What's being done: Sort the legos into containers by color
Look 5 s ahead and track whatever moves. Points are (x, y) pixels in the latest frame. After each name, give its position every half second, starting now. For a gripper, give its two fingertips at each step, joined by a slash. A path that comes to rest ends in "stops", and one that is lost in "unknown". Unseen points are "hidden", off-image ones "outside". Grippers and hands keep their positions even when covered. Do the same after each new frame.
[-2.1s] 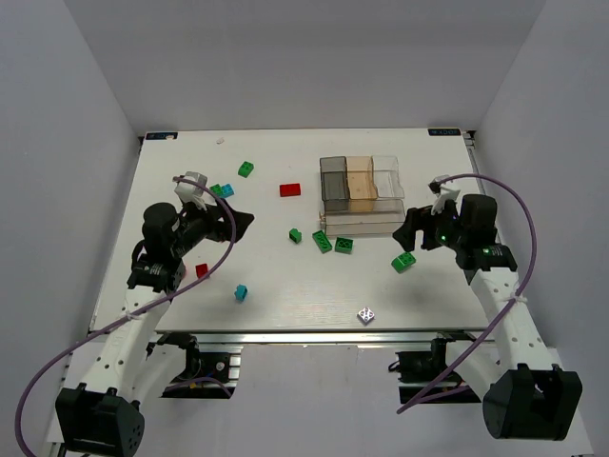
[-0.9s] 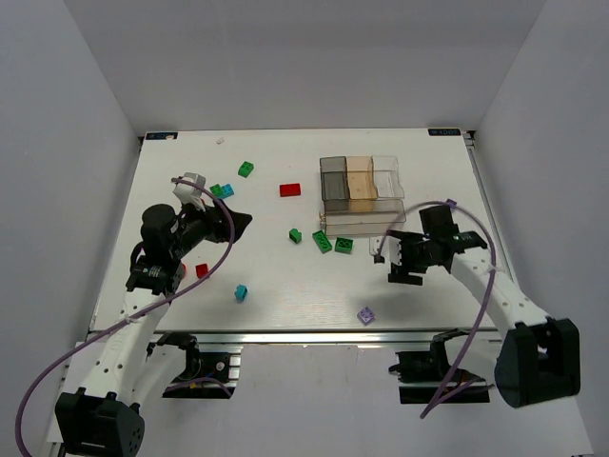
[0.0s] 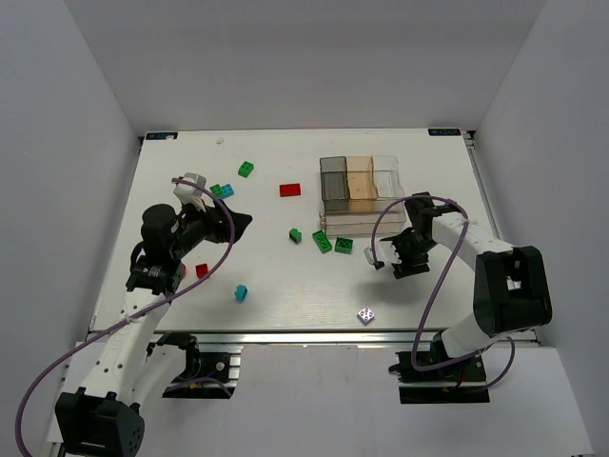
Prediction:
green lego brick: hidden hidden (362, 227) (337, 209) (336, 207) (335, 209) (335, 210) (343, 205) (348, 186) (343, 174) (336, 188)
green lego brick: hidden hidden (359, 230) (334, 212) (331, 210) (330, 211) (331, 213) (325, 211) (315, 204) (307, 201) (313, 201)
robot's left gripper: (228, 211)/(250, 216) (231, 211)/(252, 217) (261, 218)/(273, 228) (287, 214)/(298, 229) (313, 206)/(323, 220) (327, 210)/(335, 223) (330, 213)/(335, 219) (325, 214)/(330, 220) (314, 201)/(322, 206) (304, 206)/(312, 210) (305, 208)/(314, 211)
robot's right gripper: (407, 273)/(398, 255) (404, 267)/(400, 258) (361, 230)/(363, 222) (339, 208)/(338, 204) (338, 207)/(336, 205) (337, 209)/(334, 206) (337, 209)/(334, 205) (340, 209)/(338, 205) (348, 186)/(350, 182) (341, 180)/(347, 178) (333, 178)/(342, 174)

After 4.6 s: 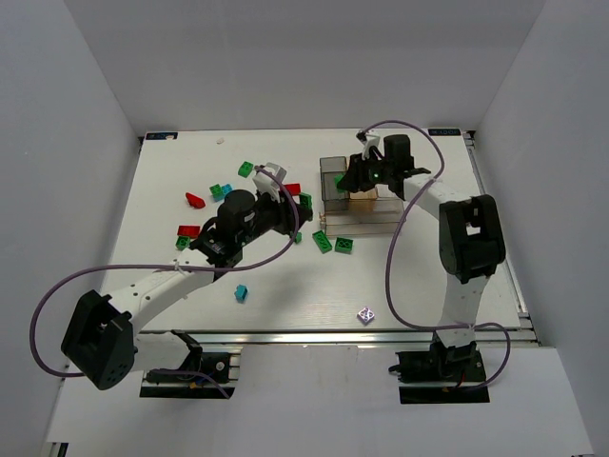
green lego brick: (340, 182) (334, 190) stops
green lego brick: (305, 204) (316, 200) (336, 175) hidden (336, 184) stops
square green lego brick: (245, 169) (245, 169) (245, 169) (245, 169) (245, 169) hidden hidden hidden hidden (328, 178) (333, 179)
robot's left gripper: (303, 207)/(311, 211) (312, 203)/(320, 206) (332, 178)/(340, 180) (326, 179)/(344, 182) (310, 162)/(310, 162) (236, 165)/(259, 166) (236, 165)/(258, 169) (236, 159)/(257, 163) (251, 167)/(260, 169) (297, 164)/(305, 166) (328, 178)/(336, 179)
robot's right gripper: (339, 185)/(345, 182) (332, 180)/(343, 175) (386, 163)/(386, 163) (384, 201)/(396, 191) (385, 227)/(389, 219) (380, 245)/(390, 222) (381, 245)/(391, 223) (384, 243)/(395, 221) (387, 239)/(397, 220) (396, 224)/(396, 224) (398, 223)/(398, 223)

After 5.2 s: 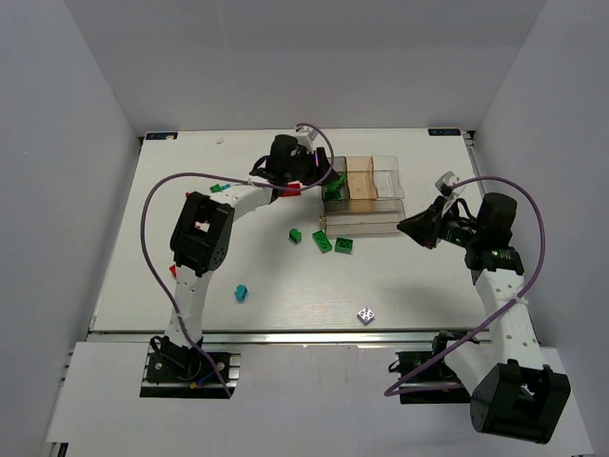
small green lego brick: (216, 191) (216, 191) (216, 191) (216, 191) (216, 191) (223, 191) (272, 190) (314, 203) (324, 201) (329, 188) (329, 171)
long blue lego brick: (224, 192) hidden (224, 192) (224, 192) (224, 192) (231, 191) (280, 189) (322, 205) (332, 204) (344, 196) (356, 187)
robot's left gripper: (328, 176)/(339, 177) (318, 173)/(318, 173) (205, 185)/(229, 173) (204, 196)/(224, 185) (207, 195)/(223, 187) (212, 192)/(221, 188) (271, 185)/(279, 184) (309, 202)/(316, 202) (322, 200)/(330, 201) (308, 184)/(318, 184) (328, 173)/(337, 173)
robot's right gripper: (397, 224)/(399, 222) (395, 227)/(401, 219) (394, 228)/(402, 218) (394, 228)/(403, 218) (395, 228)/(404, 218) (395, 228)/(404, 218) (368, 225)/(374, 219) (332, 203)/(345, 199) (334, 207)/(340, 207) (346, 201)/(352, 201) (358, 196)/(364, 195)

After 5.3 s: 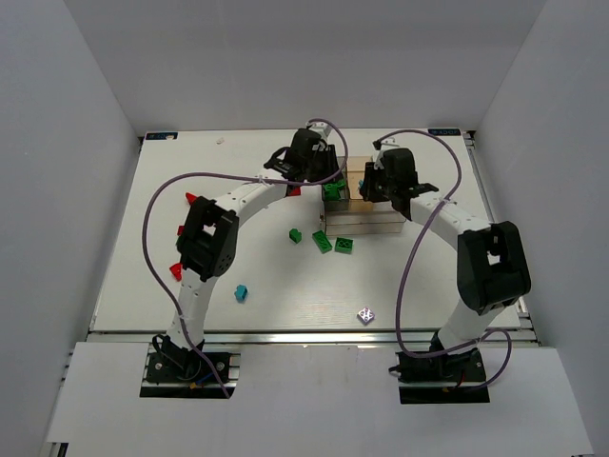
wide green lego brick: (344, 246) (344, 246) (344, 246) (344, 246) (342, 247) (337, 222) (330, 187) (327, 176) stops
small green lego brick: (295, 235) (295, 235) (295, 235) (295, 235) (295, 235) (295, 235) (295, 235) (295, 235) (295, 235) (295, 236) (302, 210)
robot's left gripper: (332, 177)/(341, 177) (327, 183)/(343, 183) (310, 185)/(311, 185) (249, 200)/(275, 205) (248, 202)/(274, 207) (269, 215)/(292, 219) (279, 227)/(301, 226) (279, 232)/(301, 227) (284, 236)/(306, 228) (294, 234)/(302, 232) (295, 220)/(303, 219)
robot's right gripper: (362, 191)/(368, 190) (355, 189)/(374, 187) (345, 227)/(348, 216) (341, 252)/(348, 229) (341, 254)/(347, 236) (337, 246)/(339, 236) (330, 187)/(336, 179) (326, 176)/(340, 162) (344, 197)/(358, 184) (350, 218)/(362, 203) (359, 215)/(370, 202)

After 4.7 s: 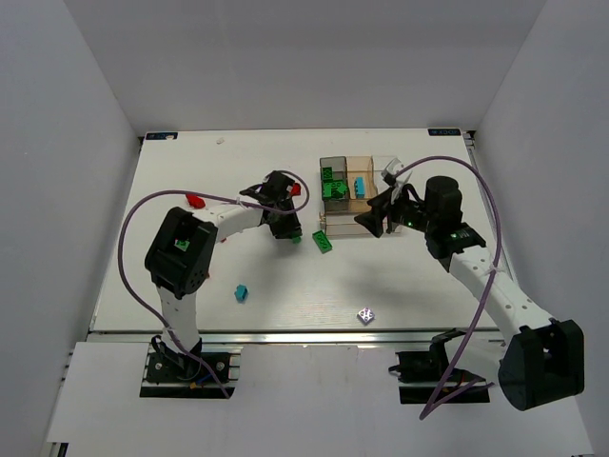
small green lego brick: (295, 236) (309, 190) (325, 175) (328, 180) stops
long green lego brick: (322, 241) (322, 241) (322, 241) (322, 241) (322, 241) (322, 241) hidden (306, 250) (320, 204) (329, 175) (334, 177)
robot's left gripper: (292, 236)/(300, 233) (309, 177)/(317, 176) (323, 171)/(330, 170) (322, 168)/(338, 166) (245, 182)/(271, 183) (207, 210)/(237, 208) (198, 208)/(228, 206) (192, 210)/(224, 207) (190, 211)/(222, 207) (190, 212)/(222, 208) (196, 216)/(227, 213)
robot's right gripper: (354, 217)/(366, 202) (365, 209)/(369, 205) (365, 211)/(370, 205) (354, 235)/(362, 221) (329, 261)/(344, 240) (315, 256)/(335, 239) (316, 254)/(331, 243) (313, 260)/(319, 253) (315, 203)/(322, 195) (333, 179)/(341, 174) (336, 184)/(351, 174)

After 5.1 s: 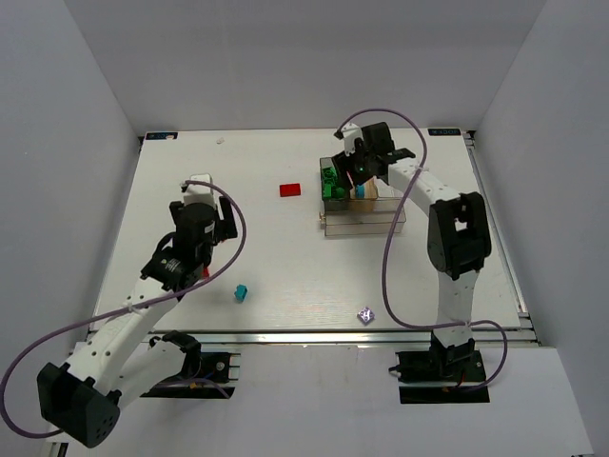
square green lego brick: hidden (183, 243) (183, 243) (183, 243) (187, 243) hidden (326, 181) (338, 184) stops
robot's left gripper: (196, 218)/(226, 215) (179, 233)/(201, 225) (171, 235)/(197, 228) (173, 247)/(197, 242) (181, 244)/(192, 242) (240, 213)/(251, 212) (319, 185)/(329, 186) (326, 179)/(340, 181) (315, 182)/(315, 182) (256, 180)/(281, 187) (257, 186)/(282, 194)
robot's right gripper: (338, 185)/(352, 175) (338, 216)/(344, 196) (351, 229)/(355, 205) (356, 226)/(361, 203) (360, 224)/(365, 201) (370, 205)/(370, 205) (389, 194)/(393, 191) (392, 199)/(413, 187) (422, 199)/(430, 197) (438, 199)/(464, 194) (438, 204)/(463, 207)

